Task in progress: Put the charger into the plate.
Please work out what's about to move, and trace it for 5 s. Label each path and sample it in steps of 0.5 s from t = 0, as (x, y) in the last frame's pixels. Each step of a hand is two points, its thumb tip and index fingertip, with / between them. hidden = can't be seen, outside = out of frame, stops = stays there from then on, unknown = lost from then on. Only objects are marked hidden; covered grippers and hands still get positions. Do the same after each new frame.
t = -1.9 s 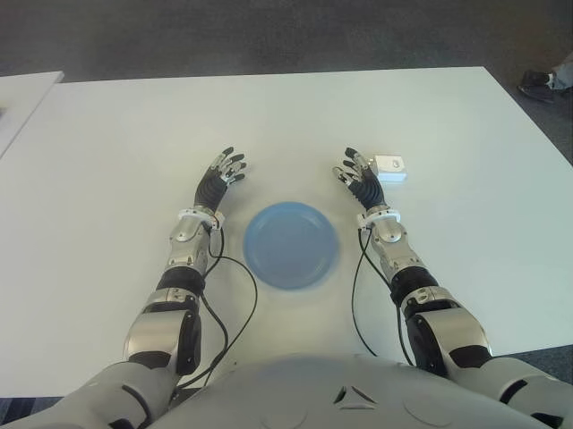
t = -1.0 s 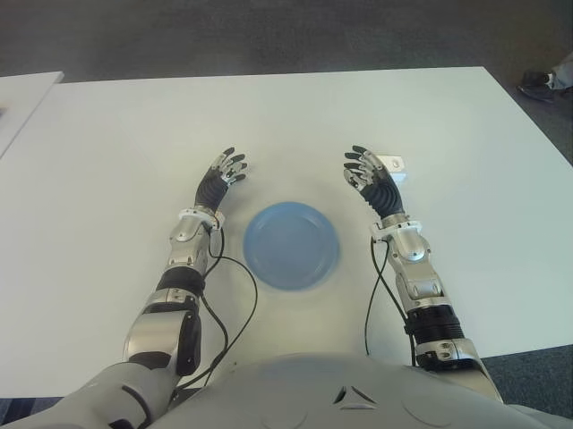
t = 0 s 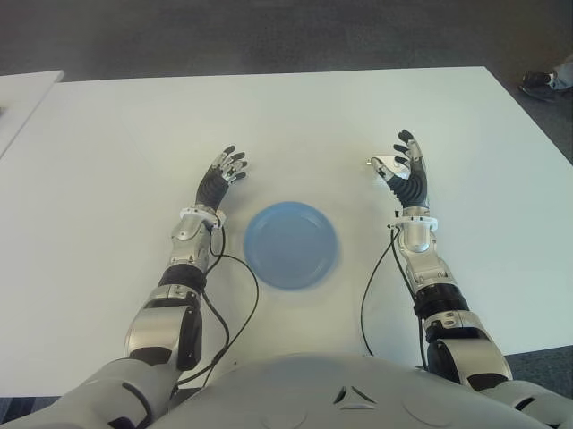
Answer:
right robot hand: (372, 159)/(403, 131) (368, 152)/(395, 128) (364, 147)/(388, 127) (357, 148)/(381, 130) (351, 158)/(374, 141) (350, 170)/(370, 151) (354, 177)/(373, 154) (359, 178)/(377, 156) (360, 181)/(380, 156) (361, 185)/(383, 157) (362, 187)/(384, 158)

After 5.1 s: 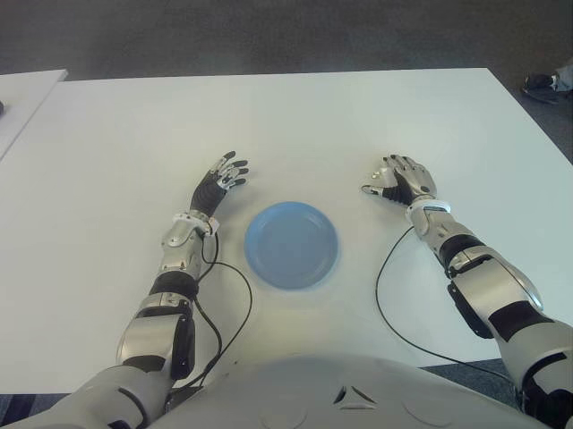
white charger: (391, 178) (391, 178) (391, 178) (391, 179) (389, 181) (390, 182) (391, 182) (386, 180) (378, 174) (365, 162) (333, 173)
right robot hand: (362, 188)/(384, 158) (363, 189)/(381, 159) (362, 189)/(378, 159) (361, 189)/(375, 160) (361, 189)/(378, 168) (362, 189)/(380, 170) (362, 190)/(381, 170) (355, 194)/(376, 168) (347, 191)/(368, 162) (335, 182)/(354, 144) (306, 197)/(319, 150)

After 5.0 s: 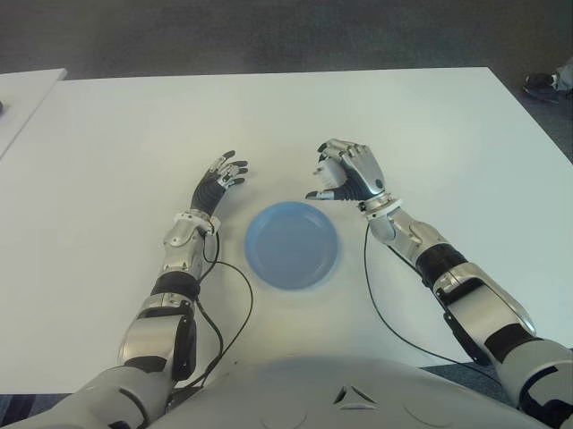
white charger: (333, 173) (306, 203) (291, 224) (291, 226) (292, 228) (294, 225) (296, 219) (297, 232) stops
right robot hand: (306, 197)/(319, 150) (284, 232)/(288, 181) (271, 262)/(270, 205) (272, 263)/(270, 208) (273, 263)/(270, 211) (274, 259)/(270, 203) (277, 251)/(271, 186) (279, 245)/(270, 174) (284, 238)/(270, 176) (306, 217)/(302, 166) (328, 195)/(334, 156)

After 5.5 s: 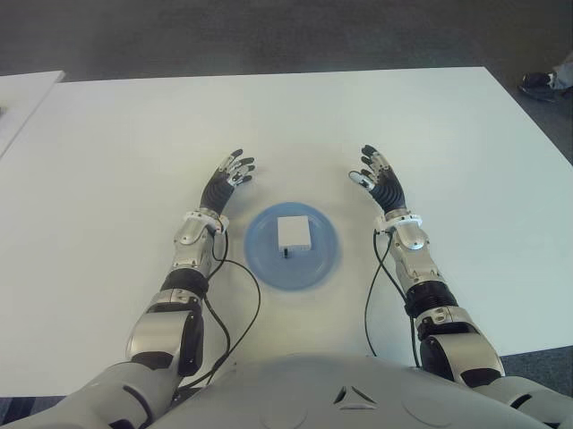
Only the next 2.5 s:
left robot hand: (251, 168)/(242, 150) (249, 166)/(239, 149) (245, 165)/(234, 149) (239, 163)/(225, 147) (235, 162)/(217, 147) (234, 162)/(215, 147)

